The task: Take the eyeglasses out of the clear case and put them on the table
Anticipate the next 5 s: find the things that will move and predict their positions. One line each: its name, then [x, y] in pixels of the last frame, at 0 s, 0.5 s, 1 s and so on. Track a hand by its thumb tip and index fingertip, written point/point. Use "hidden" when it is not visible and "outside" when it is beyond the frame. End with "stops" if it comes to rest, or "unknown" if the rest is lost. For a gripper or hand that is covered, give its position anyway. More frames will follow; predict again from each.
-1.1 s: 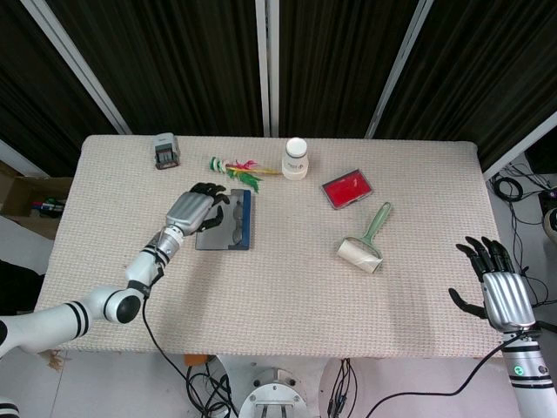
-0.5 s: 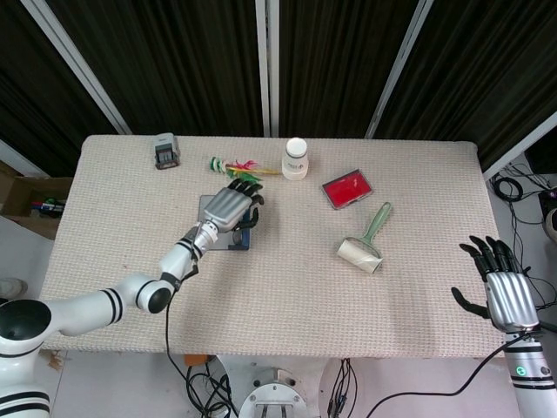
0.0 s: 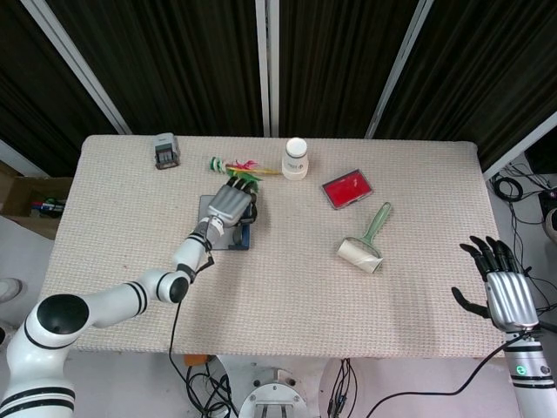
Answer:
thin-framed eyeglasses: [238, 223] [219, 222] [213, 226] [213, 227] [213, 227] [214, 227] [214, 225] [210, 220] [209, 238] [209, 250] [206, 251]
grey and blue glasses case: [224, 220] [214, 234] [215, 241] [217, 242] [217, 242] [217, 241] [217, 239] [207, 227] [212, 226] [216, 228] [204, 229]
left robot hand: [254, 207]/[254, 199] [213, 218]/[209, 207] [205, 226]/[202, 207] [211, 225]/[209, 206] [211, 222]/[209, 211] [210, 220]/[209, 212] [210, 217]/[209, 210] [210, 203]/[211, 199] [214, 204]/[216, 200] [217, 211]/[219, 179] [200, 221]/[205, 182]

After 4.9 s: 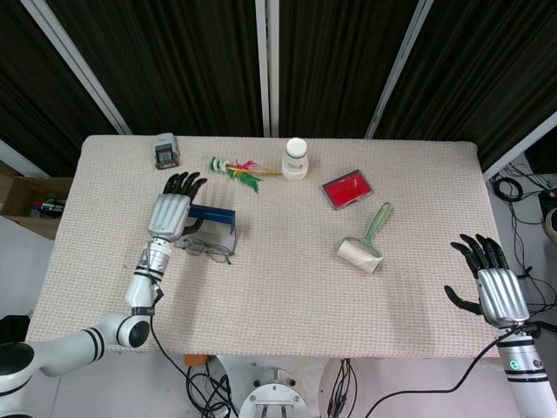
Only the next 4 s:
thin-framed eyeglasses: [206, 250] [205, 253] [205, 253] [205, 253] [205, 253] [209, 257] [219, 268] [257, 293] [271, 291]
left robot hand: [202, 218]/[206, 179] [194, 236]/[198, 191] [203, 253]/[208, 229] [208, 252]/[213, 241] [207, 250]/[210, 243] [210, 253]/[211, 248] [217, 264]/[219, 258] [255, 291]/[263, 281] [210, 265]/[219, 234]

